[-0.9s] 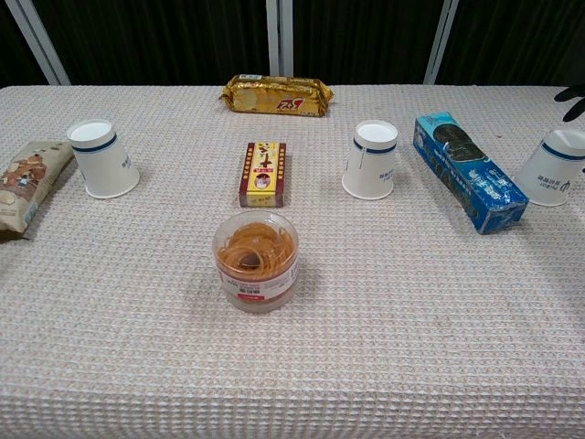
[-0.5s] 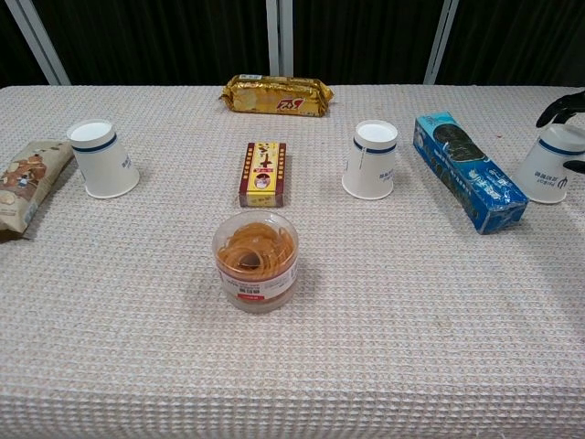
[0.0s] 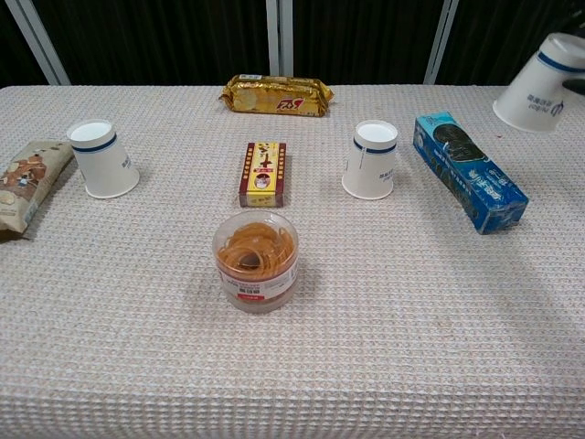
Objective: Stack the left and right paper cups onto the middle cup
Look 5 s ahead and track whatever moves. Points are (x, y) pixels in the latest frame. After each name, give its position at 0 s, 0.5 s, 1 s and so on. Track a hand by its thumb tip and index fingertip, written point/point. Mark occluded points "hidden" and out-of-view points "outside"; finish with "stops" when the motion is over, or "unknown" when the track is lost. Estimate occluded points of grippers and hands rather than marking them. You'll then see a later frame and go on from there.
white paper cup with blue stripe: (541, 83) (391, 69) (382, 102) (380, 143) (379, 159) stops
white paper cup with blue stripe: (103, 159) (103, 159) (103, 159) (103, 159) (103, 159) (103, 159) (107, 156) (141, 124) (261, 67) (372, 90) (379, 98)
left robot hand: outside outside outside outside (12, 166)/(59, 91) (51, 154)/(89, 99) (86, 148)/(113, 112) (128, 121)/(144, 85) (245, 61)/(257, 13) (370, 85)/(389, 33) (382, 92)/(399, 47)
right robot hand: (563, 84)/(547, 37) (405, 67)/(384, 23) (397, 103)/(369, 56) (412, 159)/(370, 98) outside outside outside outside outside outside outside

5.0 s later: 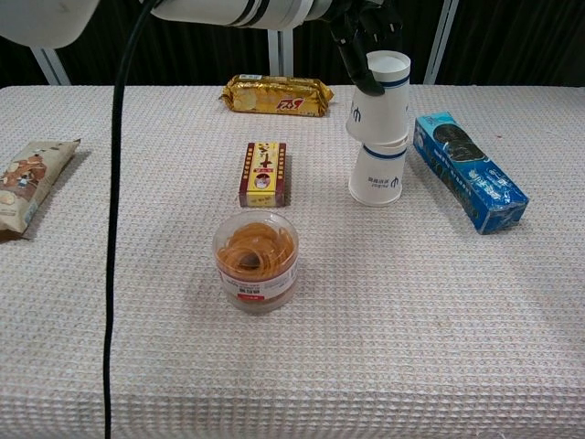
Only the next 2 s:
white paper cup with blue stripe: (379, 98) (384, 102) (371, 146) (371, 156) (371, 156)
left robot hand: (382, 92)/(399, 47) (386, 96)/(402, 53) (361, 150)/(388, 107) (284, 110)/(318, 37) outside

